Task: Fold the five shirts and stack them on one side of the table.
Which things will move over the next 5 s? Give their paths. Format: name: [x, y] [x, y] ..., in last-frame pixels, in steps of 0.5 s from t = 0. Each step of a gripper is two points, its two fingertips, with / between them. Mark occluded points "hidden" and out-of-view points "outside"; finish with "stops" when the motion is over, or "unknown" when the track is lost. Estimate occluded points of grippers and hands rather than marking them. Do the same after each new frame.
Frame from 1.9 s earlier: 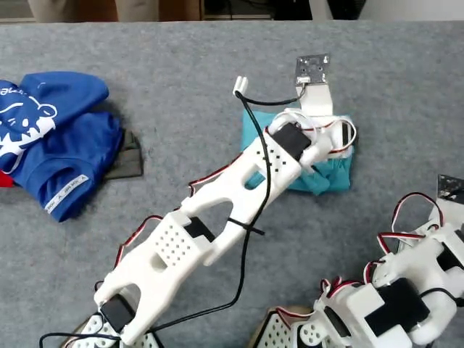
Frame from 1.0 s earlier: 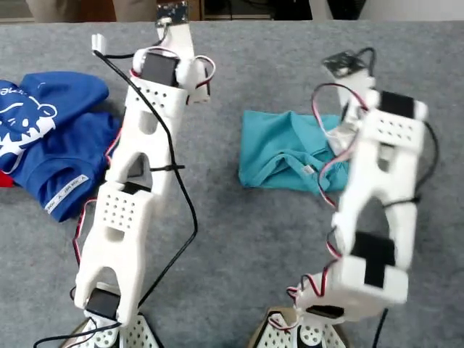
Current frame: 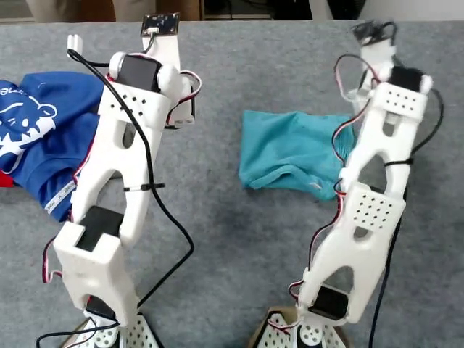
left gripper: [182, 126]/[162, 130] [180, 132]/[160, 137] [179, 141]/[159, 145] [179, 146]/[158, 150] [187, 145]/[166, 149] [227, 148]/[208, 152] [265, 150]/[251, 153] [259, 129]/[246, 133] [257, 131]/[245, 136] [256, 133]/[245, 138] [256, 122]/[240, 128]
right gripper: [358, 122]/[365, 125] [355, 120]/[362, 123] [352, 125]/[358, 128] [355, 121]/[361, 125] [356, 116]/[367, 122] [338, 144]/[357, 152] [348, 191]/[360, 197] [348, 190]/[360, 197] [348, 192]/[359, 200] [348, 192]/[359, 200] [360, 196]/[375, 205]

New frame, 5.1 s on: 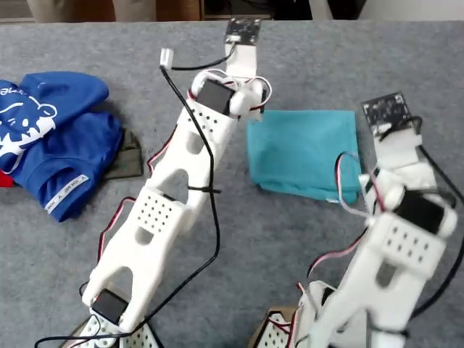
teal shirt: [303, 153] [303, 153] [303, 153] [303, 153] [304, 149] [301, 137] [327, 123] [335, 125] [336, 128] stops
left gripper: [257, 120]/[239, 126] [237, 112]/[208, 115] [186, 145]/[163, 153] [150, 167]/[134, 175] [150, 166]/[134, 174] [150, 164]/[134, 172] [145, 164]/[131, 169] [144, 164]/[130, 168] [94, 149]/[79, 159] [33, 131]/[14, 149] [32, 130]/[23, 138]
right gripper: [363, 198]/[378, 207] [341, 210]/[355, 219] [327, 177]/[344, 186] [321, 161]/[337, 169] [322, 158]/[332, 162] [326, 142]/[334, 146] [352, 129]/[360, 133] [358, 132]/[367, 136] [357, 129]/[372, 136] [355, 123]/[378, 134] [341, 126]/[368, 138]

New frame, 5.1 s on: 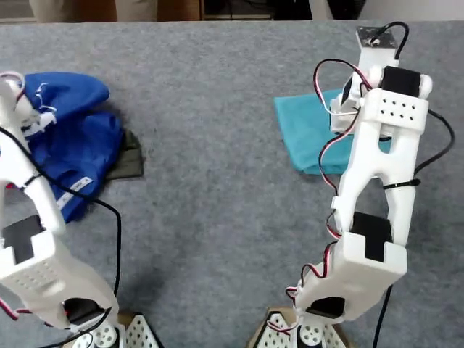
blue shirt with white bear print: [57, 139] [124, 163] [197, 188] [195, 190] [195, 191] [204, 192] [228, 195] [238, 194] stops
left gripper: [32, 130]/[25, 136] [130, 150]/[117, 154] [165, 202]/[141, 209] [93, 193]/[68, 209] [94, 199]/[70, 218] [103, 203]/[75, 224] [104, 205]/[76, 226] [107, 212]/[77, 231] [109, 218]/[78, 236] [111, 222]/[78, 239] [111, 222]/[78, 239]
right gripper: [338, 126]/[366, 138] [337, 128]/[366, 140] [313, 132]/[341, 141] [246, 144]/[270, 148] [200, 162]/[218, 166] [226, 163]/[239, 165] [276, 149]/[296, 154] [243, 146]/[268, 150] [199, 150]/[224, 149] [186, 156]/[208, 149] [192, 157]/[207, 152]

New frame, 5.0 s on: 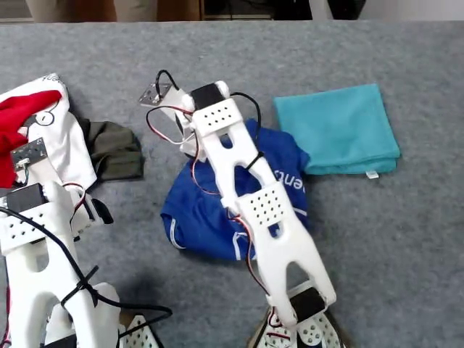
blue shirt with white bear print: [238, 194] [238, 194] [237, 191] [232, 182] [238, 171] [255, 170] [254, 163] [223, 127] [183, 96] [192, 105] [191, 105]
left gripper: [111, 222]/[78, 239] [111, 222]/[78, 239] [112, 223]/[78, 240] [111, 221]/[78, 238] [135, 209]/[103, 227] [237, 207]/[209, 219] [240, 209]/[224, 206] [165, 135]/[158, 137] [120, 96]/[112, 100] [147, 70]/[121, 90] [219, 120]/[195, 128]
right gripper: [192, 157]/[207, 152] [199, 154]/[206, 152] [207, 141]/[214, 139] [222, 111]/[230, 109] [237, 84]/[244, 82] [288, 72]/[296, 71] [302, 67]/[309, 66] [306, 59]/[312, 59] [283, 68]/[290, 70] [284, 67]/[291, 68] [283, 63]/[289, 65]

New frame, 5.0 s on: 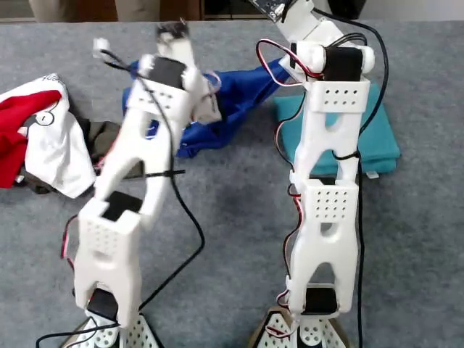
blue shirt with white bear print: [191, 105] [191, 105] [191, 105] [191, 106] [190, 125] [190, 143] [195, 148] stops
left gripper: [219, 120]/[195, 128] [228, 145]/[207, 148] [202, 131]/[190, 133] [201, 137]/[192, 138] [182, 170]/[174, 171] [165, 201]/[155, 201] [174, 215]/[155, 209] [200, 231]/[183, 223] [178, 206]/[165, 203] [178, 207]/[167, 203] [186, 221]/[174, 217]

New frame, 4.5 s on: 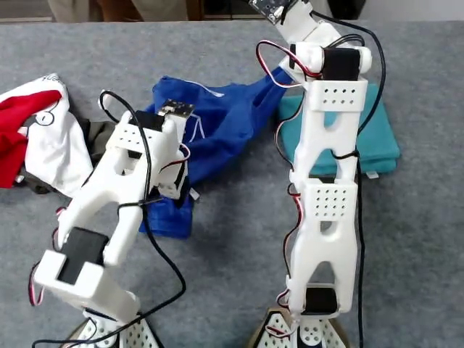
blue shirt with white bear print: [194, 146] [194, 147] [194, 148] [194, 148] [194, 148] [197, 138] [200, 129] [203, 120] [243, 214] [261, 221] [257, 221]
left gripper: [178, 207]/[167, 203] [186, 221]/[174, 217] [194, 236]/[181, 231] [194, 244]/[182, 236] [194, 246]/[186, 241] [129, 196]/[124, 195] [65, 147]/[62, 148] [0, 98]/[0, 102] [1, 180]/[0, 181] [9, 215]/[1, 217] [7, 220]/[0, 223]
right gripper: [282, 68]/[289, 70] [282, 68]/[289, 70] [282, 68]/[289, 70] [282, 68]/[289, 70] [282, 68]/[289, 70] [321, 48]/[331, 48] [360, 28]/[373, 27] [399, 7]/[415, 6] [463, 149]/[463, 150] [463, 174]/[463, 176] [463, 139]/[463, 142]

